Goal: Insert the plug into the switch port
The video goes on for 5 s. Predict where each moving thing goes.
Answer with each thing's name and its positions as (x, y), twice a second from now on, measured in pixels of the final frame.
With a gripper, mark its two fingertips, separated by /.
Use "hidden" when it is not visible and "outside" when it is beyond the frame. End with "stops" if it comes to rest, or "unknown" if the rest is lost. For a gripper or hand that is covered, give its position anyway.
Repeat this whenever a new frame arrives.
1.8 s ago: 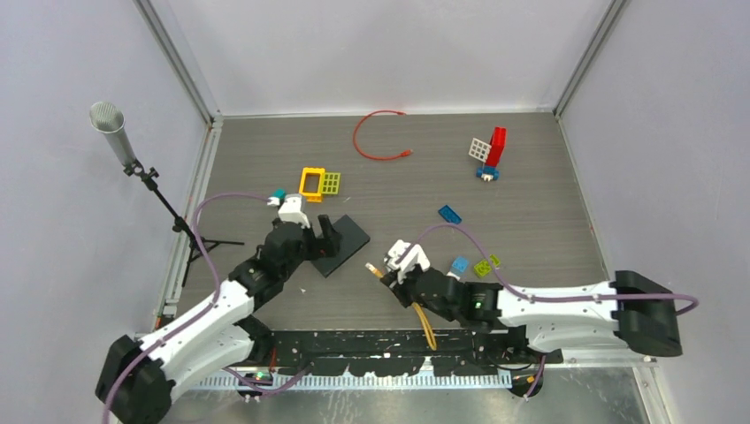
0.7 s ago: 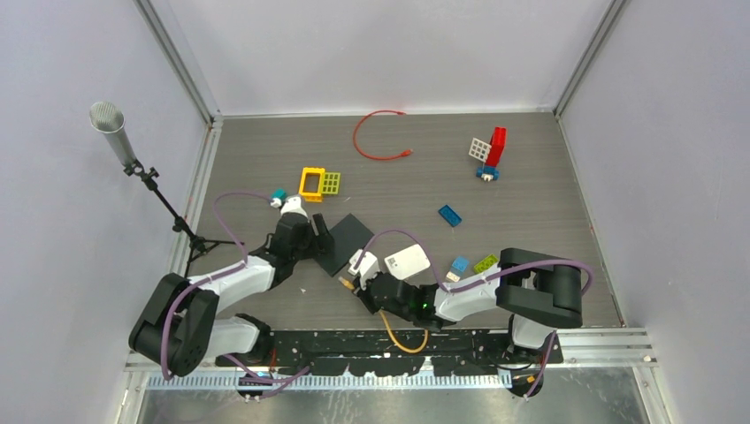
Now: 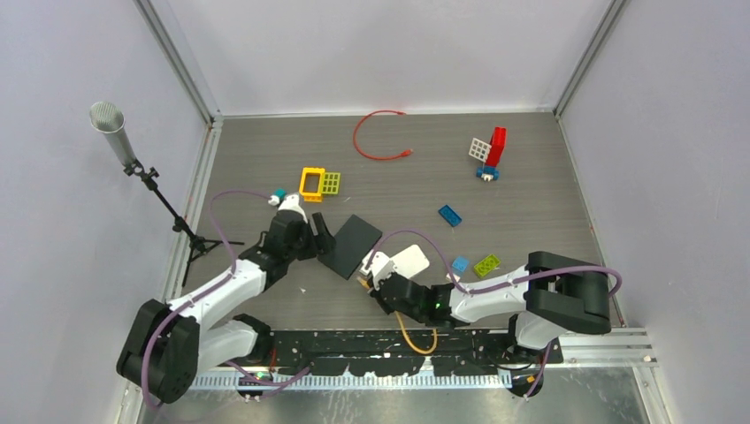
robot's left gripper: (310, 245)/(333, 239) (317, 246)/(339, 244) (322, 245)/(342, 243) (325, 242)/(344, 241) (325, 242)/(344, 241) (326, 242)/(345, 240) (327, 241)/(346, 239) (327, 241)/(346, 239) (328, 242)/(345, 239) stops

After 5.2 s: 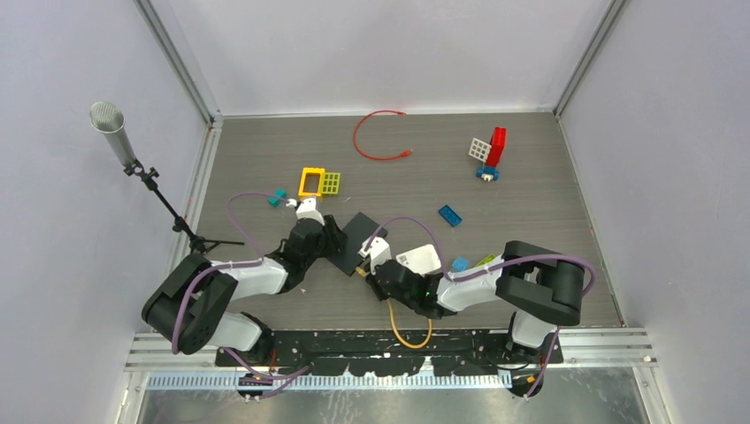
robot's left gripper: (334, 240)/(347, 237) (337, 245)/(350, 243) (336, 249)/(350, 247) (339, 251)/(357, 248) (332, 263)/(354, 260) (316, 276)/(341, 270) (327, 277)/(345, 273) (330, 271)/(348, 269) (318, 271)/(342, 267) (331, 267)/(348, 266) (326, 266)/(349, 265)
robot's right gripper: (369, 275)/(369, 275) (375, 275)/(375, 275) (377, 276)/(377, 276) (382, 280)/(382, 280) stops

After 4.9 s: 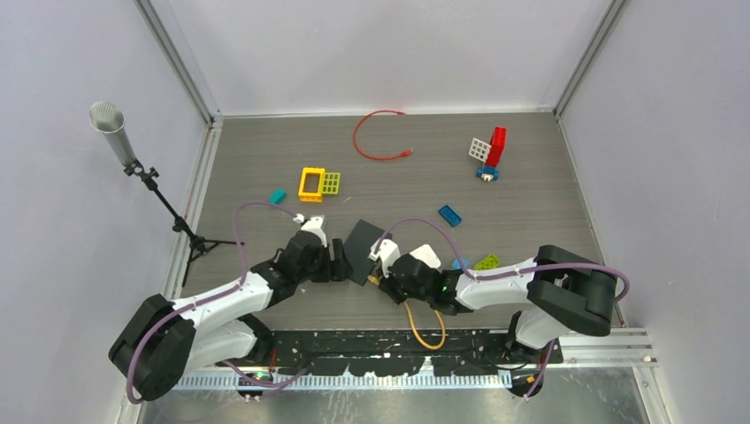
black network switch: (363, 252) (365, 254) (368, 254) (369, 254) (368, 253) (368, 253) (367, 253) (347, 253) (329, 258) (316, 261) (316, 261)
yellow ethernet cable: (414, 313) (415, 314) (417, 314) (417, 314) (417, 314) (417, 312) (417, 310) (406, 309) (392, 309) (382, 309) (382, 309)
robot's left gripper: (328, 267)/(350, 266) (328, 261)/(348, 261) (341, 259)/(356, 260) (343, 261)/(358, 262) (341, 261)/(357, 261) (340, 262)/(356, 262) (340, 262)/(355, 262) (322, 270)/(345, 269) (309, 254)/(338, 251) (285, 249)/(316, 244) (292, 256)/(322, 252)
robot's right gripper: (382, 286)/(382, 286) (382, 289)/(382, 289) (385, 288)/(385, 288) (386, 287)/(386, 287) (385, 286)/(385, 286) (385, 285)/(385, 285) (384, 286)/(384, 286) (372, 281)/(372, 281) (359, 293)/(359, 293) (333, 289)/(341, 269) (400, 227)/(427, 224)

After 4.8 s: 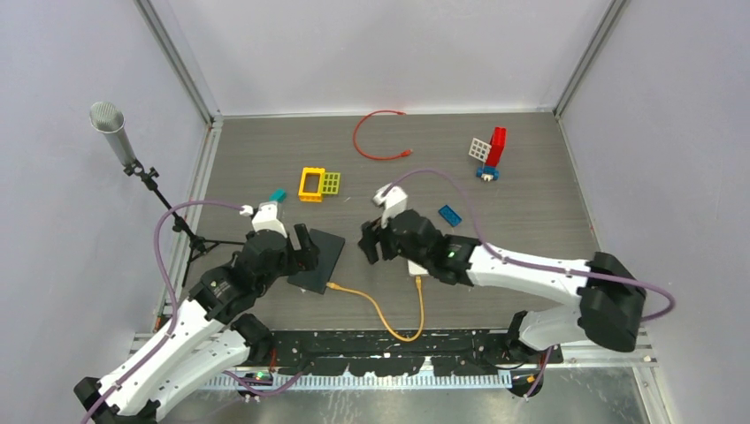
white network box: (428, 261) (428, 261) (428, 261) (399, 267) (384, 266) stops
red ethernet cable: (380, 135) (380, 135) (380, 135) (380, 135) (380, 135) (380, 135) (380, 135) (380, 135) (380, 135) (386, 144) (388, 182)
robot's left gripper: (287, 252)/(318, 248) (298, 260)/(328, 256) (300, 264)/(329, 260) (301, 266)/(330, 262) (300, 262)/(329, 258) (305, 248)/(335, 248) (308, 258)/(337, 258) (313, 261)/(343, 262) stops
robot's right gripper: (362, 243)/(382, 231) (428, 233)/(458, 236) (428, 251)/(456, 254) (397, 251)/(420, 253) (381, 228)/(409, 225) (398, 179)/(424, 171) (392, 175)/(406, 156) (383, 166)/(393, 146) (387, 166)/(397, 152) (392, 174)/(393, 172) (391, 213)/(392, 212)

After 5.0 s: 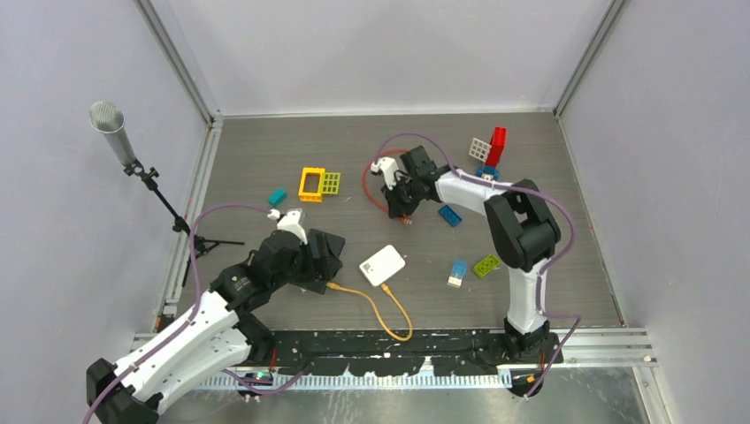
red ethernet cable: (388, 185) (403, 183) (400, 200) (385, 229) (378, 244) (376, 248) (375, 250) (376, 250) (384, 246) (411, 200) (431, 211)
robot's left gripper: (313, 264)/(340, 262) (313, 265)/(339, 263) (329, 239)/(351, 238) (349, 235)/(366, 234) (351, 244)/(367, 241) (362, 246)/(363, 246) (349, 243)/(350, 243) (354, 248)/(355, 249) (356, 252)/(360, 257) (339, 240)/(353, 257) (335, 242)/(341, 248)
robot's right gripper: (392, 215)/(392, 214) (395, 184)/(395, 183) (401, 227)/(401, 226) (394, 269)/(394, 268) (394, 279)/(394, 277) (400, 292)/(399, 270) (403, 221)/(421, 221) (403, 193)/(399, 212) (394, 197)/(394, 197) (384, 173)/(384, 173) (402, 240)/(402, 239)

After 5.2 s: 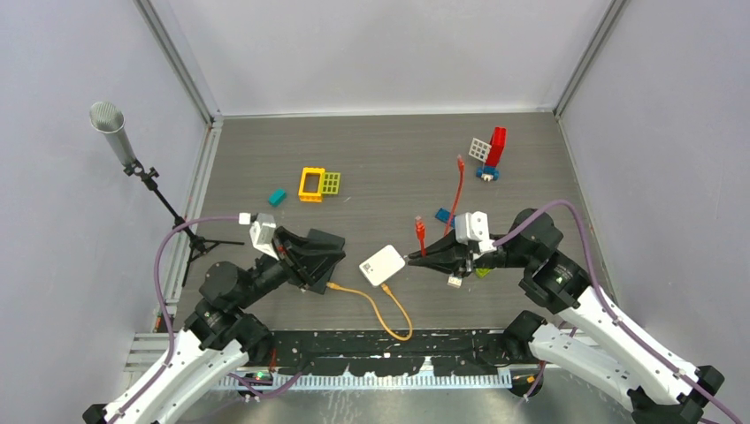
red ethernet cable: (441, 219) (429, 227) (416, 235) (409, 242) (400, 247) (387, 250) (382, 250) (381, 250) (386, 249) (389, 247) (394, 244)
robot's left gripper: (340, 243)/(344, 250) (359, 243)/(361, 262) (387, 232)/(383, 262) (416, 253)/(409, 275) (412, 266)/(411, 270) (398, 250)/(398, 254) (395, 241)/(396, 246) (393, 239)/(396, 247) (366, 231)/(377, 255) (318, 230)/(332, 244) (316, 234)/(332, 245)
robot's right gripper: (408, 258)/(408, 258) (406, 271)/(406, 270) (405, 284)/(405, 283) (399, 294)/(399, 293) (408, 306)/(396, 275) (391, 278)/(389, 246) (384, 259)/(383, 247) (383, 252)/(383, 251) (396, 252)/(396, 252) (404, 255)/(404, 255) (414, 251)/(414, 251)

